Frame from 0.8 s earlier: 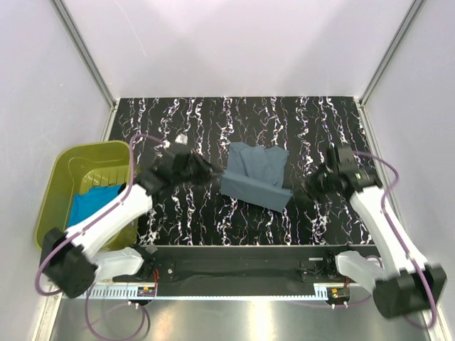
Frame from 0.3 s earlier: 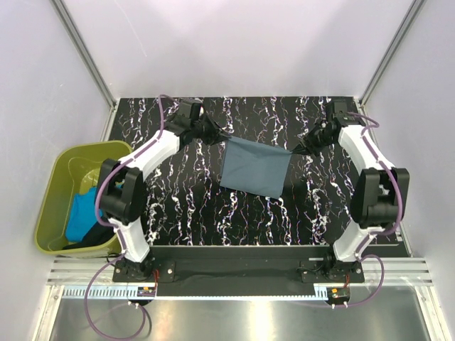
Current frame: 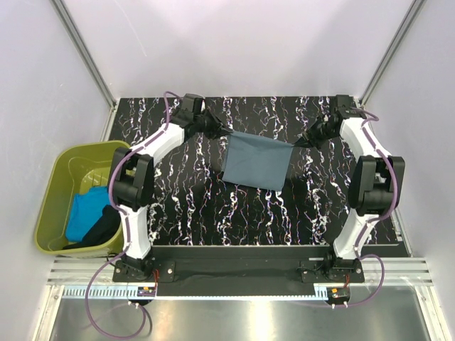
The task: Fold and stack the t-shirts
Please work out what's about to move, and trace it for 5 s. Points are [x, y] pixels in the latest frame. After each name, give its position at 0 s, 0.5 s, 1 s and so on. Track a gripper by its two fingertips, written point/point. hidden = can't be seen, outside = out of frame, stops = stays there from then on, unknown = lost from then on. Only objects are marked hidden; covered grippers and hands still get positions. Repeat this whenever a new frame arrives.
grey-blue t-shirt: [257, 161] [256, 156] [254, 152] [252, 148] [252, 149] [251, 149] [251, 149] [251, 149] [248, 151] [244, 162] [251, 184]
robot's left gripper: [231, 131]/[231, 131] [228, 130]/[228, 130] [225, 127]/[225, 127] [222, 125]/[222, 124] [201, 122]/[213, 112] [216, 135]/[228, 130] [211, 149]/[223, 144] [201, 159]/[214, 155] [195, 162]/[209, 158] [191, 166]/[204, 162] [194, 174]/[206, 169]
robot's right gripper: [294, 145]/[294, 145] [290, 140]/[290, 140] [287, 133]/[287, 133] [284, 125]/[285, 126] [281, 115]/[290, 128] [279, 130]/[289, 142] [274, 131]/[284, 142] [267, 128]/[274, 135] [266, 135]/[266, 136] [267, 152]/[267, 152] [277, 169]/[277, 169]

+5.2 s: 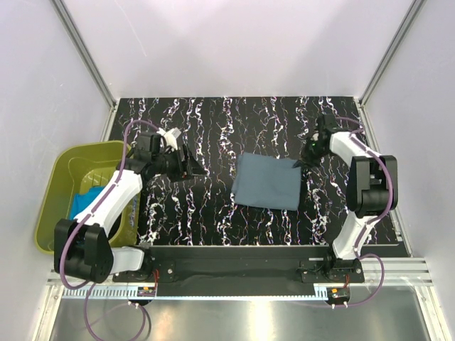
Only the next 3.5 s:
grey-blue t-shirt: [267, 181] [313, 156] [333, 133] [336, 125] [338, 119] stops
robot's left gripper: [194, 177]/[206, 173] [194, 190]/[206, 186] [195, 190]/[206, 186] [197, 192]/[208, 186] [202, 192]/[214, 186] [205, 187]/[217, 182] [198, 204]/[209, 198] [200, 218]/[203, 209]
robot's right gripper: [296, 167]/[296, 167] [336, 137]/[336, 137] [354, 118]/[354, 118] [356, 109]/[356, 109] [355, 105]/[355, 105] [359, 100]/[370, 112] [314, 83]/[335, 95] [282, 185]/[298, 199]

